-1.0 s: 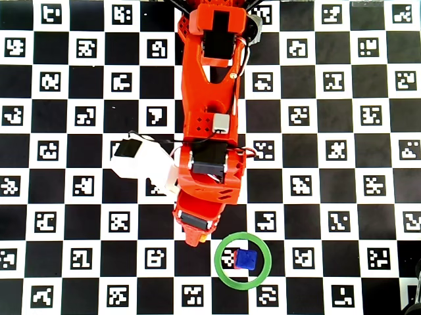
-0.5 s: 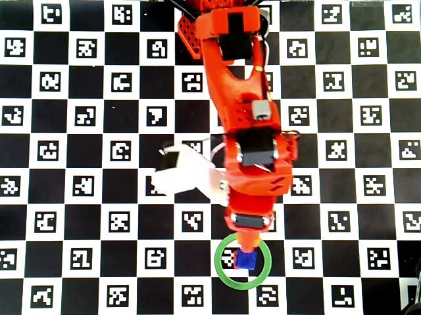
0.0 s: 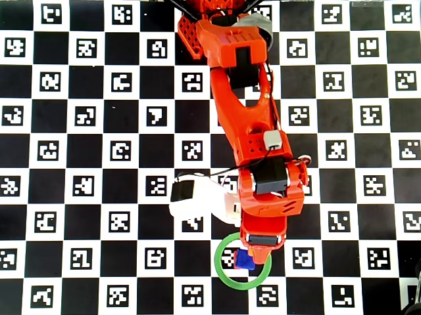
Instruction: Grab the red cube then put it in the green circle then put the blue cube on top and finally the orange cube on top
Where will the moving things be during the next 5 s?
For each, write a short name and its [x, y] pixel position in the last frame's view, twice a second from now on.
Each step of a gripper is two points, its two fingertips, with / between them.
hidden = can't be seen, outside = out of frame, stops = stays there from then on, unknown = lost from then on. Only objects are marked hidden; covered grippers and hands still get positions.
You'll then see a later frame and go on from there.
orange cube: [259, 246] [255, 253] hidden hidden hidden hidden hidden hidden [247, 259] stops
red robot gripper: [259, 259]/[261, 236] [254, 265]/[257, 243] [247, 269]/[250, 248] [246, 270]/[249, 249] [246, 270]/[249, 249] [246, 270]/[249, 249] [244, 275]/[249, 249] [242, 285]/[249, 249] [239, 290]/[249, 248] [238, 282]/[247, 241] [238, 253]/[244, 217]

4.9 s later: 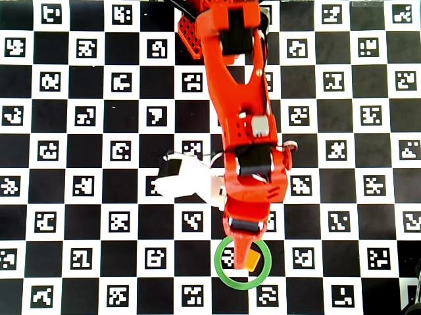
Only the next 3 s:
red robot gripper: [239, 268]/[246, 228] [233, 196]/[236, 172] [226, 153]/[224, 143] [222, 132]/[216, 130] [223, 123]/[217, 122] [225, 119]/[219, 119] [224, 119]/[218, 118]

